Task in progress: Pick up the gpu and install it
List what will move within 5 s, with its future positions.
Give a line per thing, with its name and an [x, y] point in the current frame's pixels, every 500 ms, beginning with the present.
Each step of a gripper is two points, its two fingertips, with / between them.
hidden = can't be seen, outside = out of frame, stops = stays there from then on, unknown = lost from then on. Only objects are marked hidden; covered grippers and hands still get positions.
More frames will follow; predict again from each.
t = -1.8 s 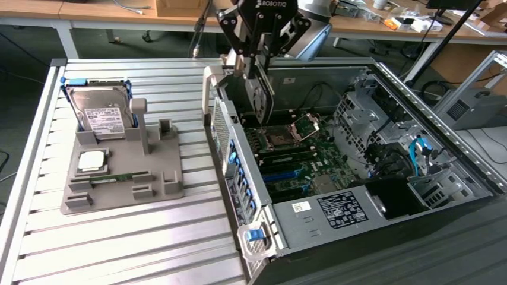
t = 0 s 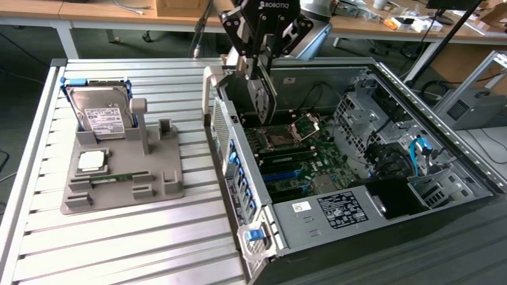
graphics card with fan: [259, 88] [260, 88] [261, 88] [263, 88] [264, 89] [265, 89] [266, 89] [267, 89] [268, 89] stops
gripper: [262, 75]/[252, 76] [263, 76]/[253, 76] [264, 76]/[254, 76] [266, 76]/[256, 77] [267, 77]/[257, 77] [268, 77]/[258, 77] [269, 77]/[259, 78] [270, 78]/[260, 78] [271, 78]/[261, 79] stops

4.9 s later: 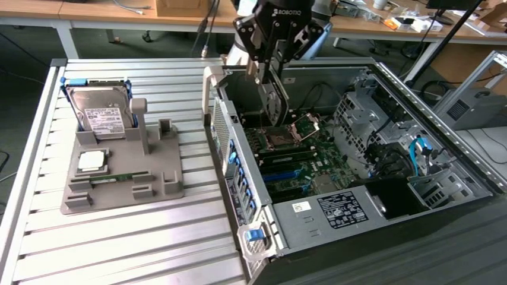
graphics card with fan: [271, 91] [273, 92] [274, 92] [276, 93] [277, 93] [279, 94] [281, 94] [283, 95] [285, 95] [287, 96] [289, 97]
gripper: [273, 79]/[263, 80] [275, 80]/[265, 80] [277, 81]/[267, 81] [278, 81]/[269, 82] [280, 82]/[271, 82] [282, 82]/[273, 83] [284, 83]/[274, 84] [285, 84]/[276, 84] [288, 84]/[279, 85] [289, 85]/[280, 86] [291, 86]/[282, 86]

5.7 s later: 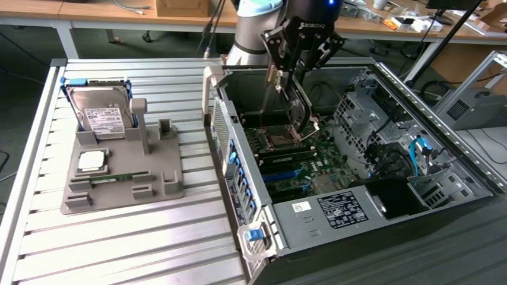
gripper: [295, 87]/[286, 87] [296, 87]/[287, 87] [297, 87]/[288, 87] [298, 87]/[289, 88] [299, 87]/[290, 88] [300, 88]/[291, 88] [301, 88]/[292, 88] [301, 88]/[293, 89] stops

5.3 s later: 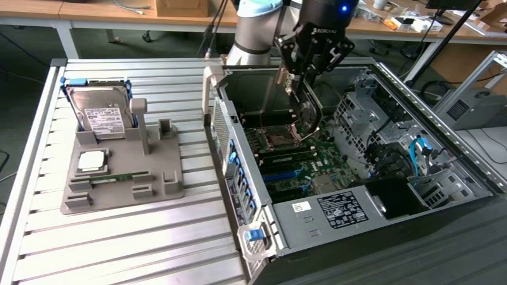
graphics card with fan: [303, 101] [304, 101] [305, 101] [306, 101] [308, 102] [309, 102] [310, 103] [311, 103] [313, 104] stops
gripper: [305, 89]/[297, 90] [306, 90]/[298, 90] [307, 90]/[299, 90] [308, 90]/[300, 91] [310, 91]/[302, 91] [312, 91]/[303, 92] [313, 92]/[305, 92] [314, 92]/[306, 93] [316, 93]/[307, 94] stops

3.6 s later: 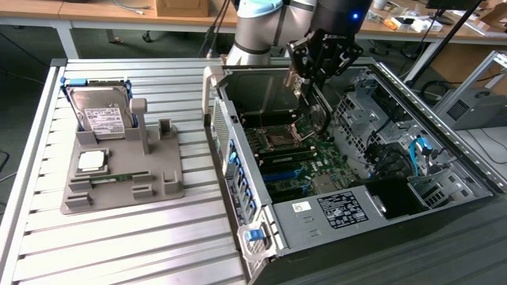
graphics card with fan: [311, 103] [313, 104] [314, 104] [316, 105] [317, 106] [319, 106] [321, 107] [322, 108] stops
gripper: [314, 92]/[306, 93] [316, 93]/[308, 94] [317, 94]/[309, 94] [319, 95]/[311, 95] [320, 97]/[313, 97] [322, 98]/[314, 99] [323, 99]/[316, 100] [326, 100]/[319, 101] stops

